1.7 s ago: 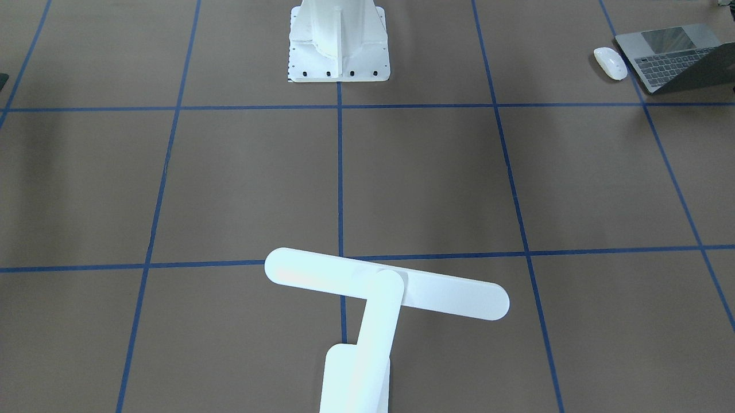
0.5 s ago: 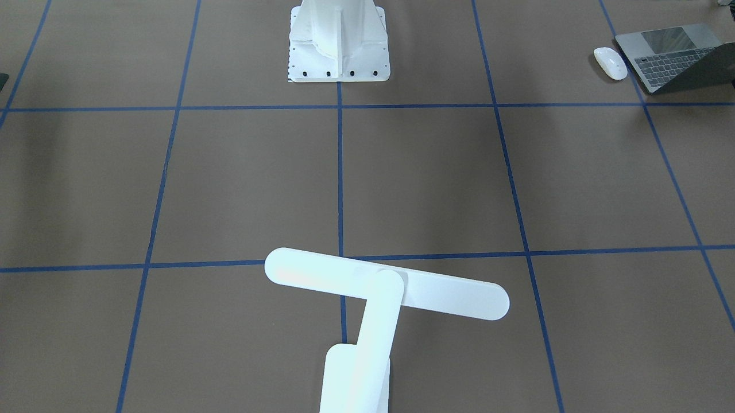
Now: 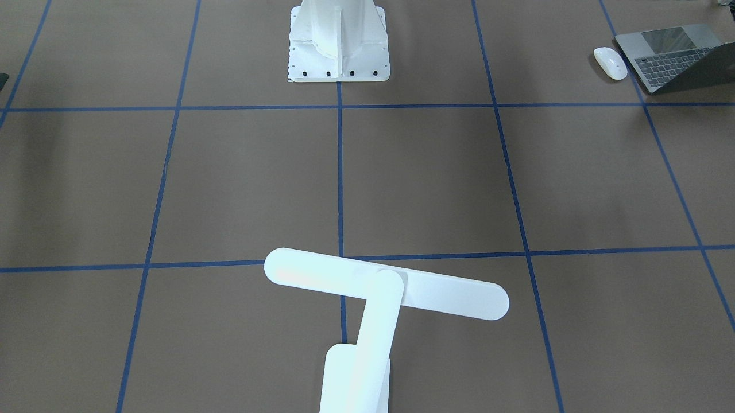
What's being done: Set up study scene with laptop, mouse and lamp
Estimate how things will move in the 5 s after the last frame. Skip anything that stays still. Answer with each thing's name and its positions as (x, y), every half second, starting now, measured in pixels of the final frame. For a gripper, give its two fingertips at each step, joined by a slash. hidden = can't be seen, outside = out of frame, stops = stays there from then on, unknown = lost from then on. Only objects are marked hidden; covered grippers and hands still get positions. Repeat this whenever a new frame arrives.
grey laptop: (681, 59) (681, 59) (681, 59) (681, 59) (681, 59) (681, 59) (681, 59) (681, 59) (689, 64) (700, 72) (710, 81)

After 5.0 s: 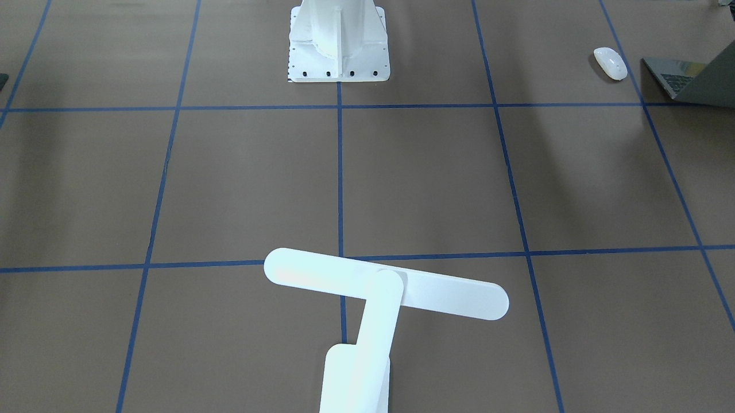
grey laptop: (710, 79) (707, 111) (693, 140) (591, 145) (489, 151) (412, 171) (371, 205) (372, 214) (376, 222) (390, 227) (396, 229)
robot's left gripper: outside outside outside (649, 101)/(649, 104) (481, 111)/(481, 113) (411, 150)/(411, 152) (367, 196)/(367, 199) (367, 220)/(366, 222) (391, 233)/(390, 235) (402, 238)/(402, 240) (409, 239)/(409, 250)

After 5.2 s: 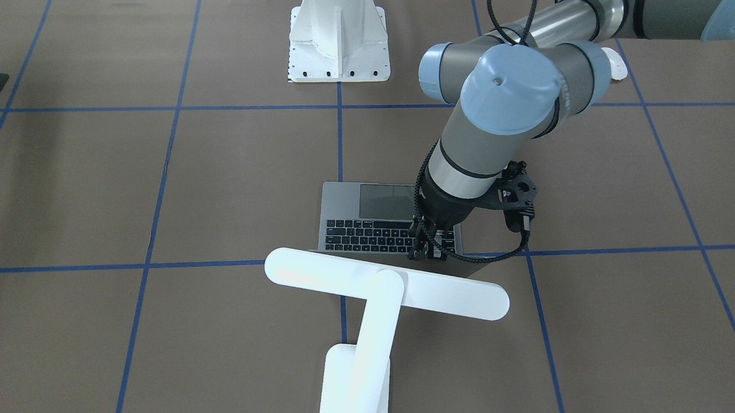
robot's left gripper: (415, 237)/(415, 256) (473, 164)/(466, 201) (563, 120)/(534, 135) (647, 106)/(605, 105) (671, 102)/(627, 99) (673, 100)/(629, 96) (670, 96)/(627, 94) (669, 97)/(627, 95) (669, 96)/(626, 94) (669, 91)/(626, 89) (671, 88)/(627, 86)

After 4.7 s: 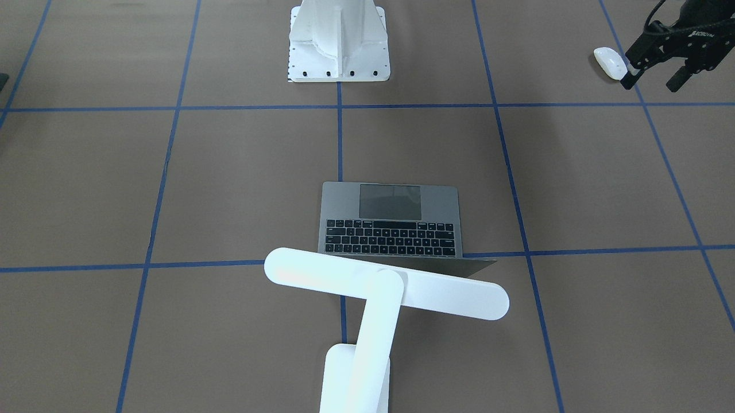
black mouse pad: (2, 81) (2, 81) (2, 81) (3, 81) (5, 81) (5, 81) (5, 81) (5, 81) (5, 81) (6, 91) (8, 107)

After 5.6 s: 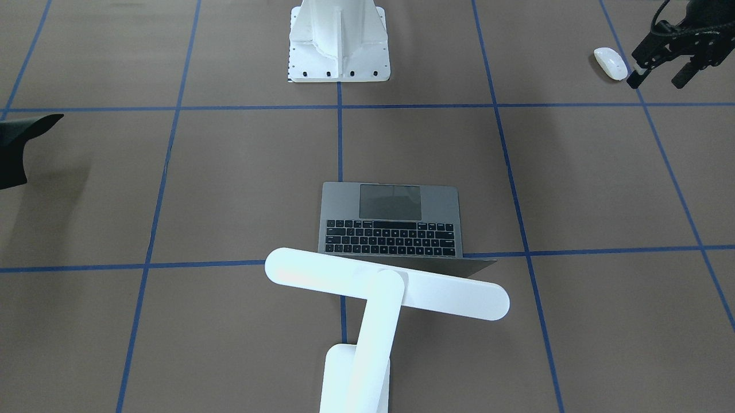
black mouse pad: (13, 145) (75, 171) (142, 194) (198, 208) (208, 209) (219, 209) (225, 210) (226, 211) stops
robot's right gripper: (2, 144)/(2, 144) (104, 182)/(104, 182) (162, 215)/(162, 215) (202, 235)/(202, 236) (217, 240)/(217, 240) (226, 234)/(226, 234) (230, 230)/(228, 233) (238, 227)/(230, 243) (248, 231)/(239, 247) (221, 232)/(211, 248) (160, 195)/(143, 203)

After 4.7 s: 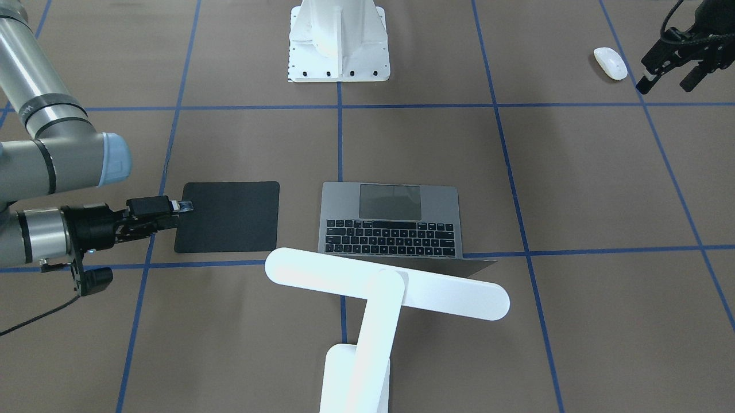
robot's left gripper: (684, 89)/(642, 91) (685, 89)/(643, 91) (686, 85)/(645, 88) (694, 83)/(650, 84) (700, 75)/(657, 74) (697, 64)/(663, 67) (698, 58)/(667, 64) (698, 63)/(670, 70) (691, 69)/(664, 76) (676, 81)/(646, 87) (659, 73)/(632, 83)
robot's right gripper: (193, 219)/(182, 232) (141, 185)/(120, 190) (92, 168)/(61, 171) (16, 180)/outside outside outside outside outside stops

